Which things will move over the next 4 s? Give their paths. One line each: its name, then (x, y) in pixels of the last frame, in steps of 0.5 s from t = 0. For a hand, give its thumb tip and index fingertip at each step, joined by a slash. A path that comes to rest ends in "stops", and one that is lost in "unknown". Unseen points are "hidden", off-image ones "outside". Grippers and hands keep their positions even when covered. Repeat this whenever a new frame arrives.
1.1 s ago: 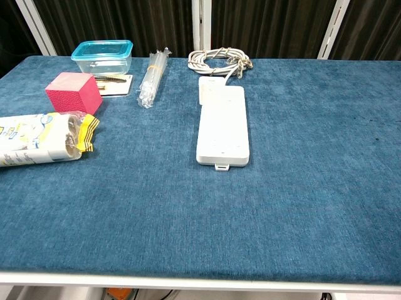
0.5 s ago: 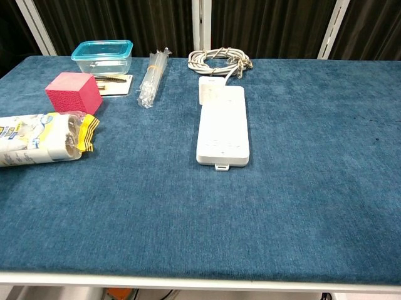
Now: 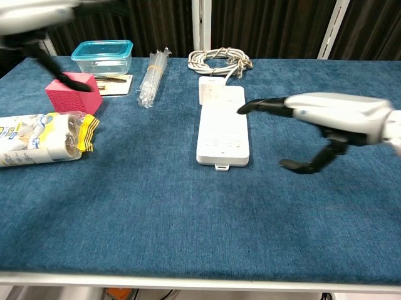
white charger plug: (211, 91) (211, 91) (211, 91) (209, 91) (208, 90) (206, 89) (204, 84) (186, 75) (167, 115)
left robot hand: (89, 89)/(127, 15) (197, 102)/(231, 62) (216, 102)/(236, 86) (215, 99)/(225, 92) (215, 97)/(222, 91) (214, 93)/(220, 87) (211, 87)/(216, 81) (192, 78)/(199, 70) (153, 102)/(168, 77)
right robot hand: (281, 163)/(239, 112) (248, 169)/(211, 126) (247, 174)/(211, 131) (245, 174)/(209, 131) (244, 174)/(209, 131) (243, 174)/(209, 131) (243, 174)/(209, 131) (245, 169)/(210, 124) (282, 138)/(245, 84)

